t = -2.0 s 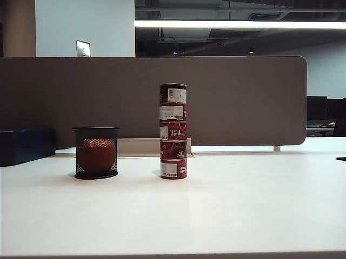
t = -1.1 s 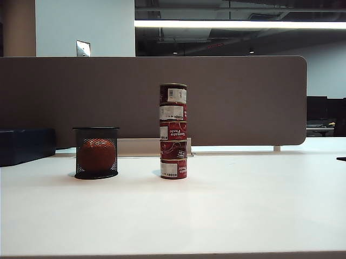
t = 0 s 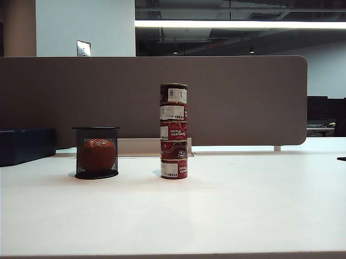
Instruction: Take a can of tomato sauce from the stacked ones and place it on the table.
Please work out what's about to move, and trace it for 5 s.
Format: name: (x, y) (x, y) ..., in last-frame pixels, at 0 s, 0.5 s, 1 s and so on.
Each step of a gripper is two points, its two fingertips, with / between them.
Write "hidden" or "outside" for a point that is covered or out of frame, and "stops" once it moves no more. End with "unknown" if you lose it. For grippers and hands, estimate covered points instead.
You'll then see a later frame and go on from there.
robot's right gripper: outside outside outside outside outside/(227, 7) (173, 17)/(202, 42) (166, 43)/(195, 63) (161, 70)/(189, 87) (155, 75)/(184, 91) (154, 88)/(183, 103) (154, 90)/(184, 105)

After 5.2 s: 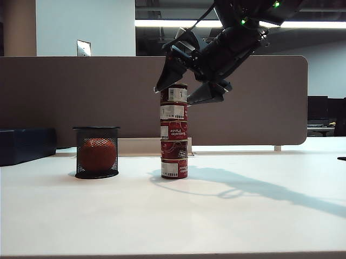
red tomato paste can: (174, 93) (174, 93) (174, 93) (176, 92) (176, 89) (184, 72) (203, 52) (237, 35) (278, 19) (307, 8) (326, 3)
robot's right gripper: (155, 90)/(183, 104) (155, 90)/(183, 104) (157, 88)/(178, 98) (159, 87)/(177, 97) (159, 80)/(177, 90) (165, 66)/(183, 76) (184, 39)/(201, 48) (220, 25)/(238, 33) (264, 12)/(283, 20) outside/(309, 4) outside/(328, 2)

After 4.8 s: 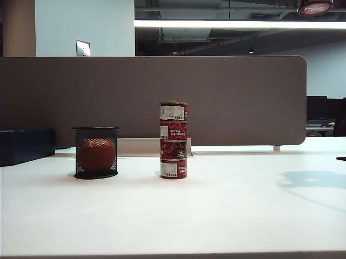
red tomato paste can: (315, 2) (343, 4) (345, 51) (345, 91) hidden hidden hidden hidden hidden hidden hidden
robot's right gripper: outside/(315, 0) outside (334, 35)/outside (341, 95)/outside outside outside outside outside outside outside outside

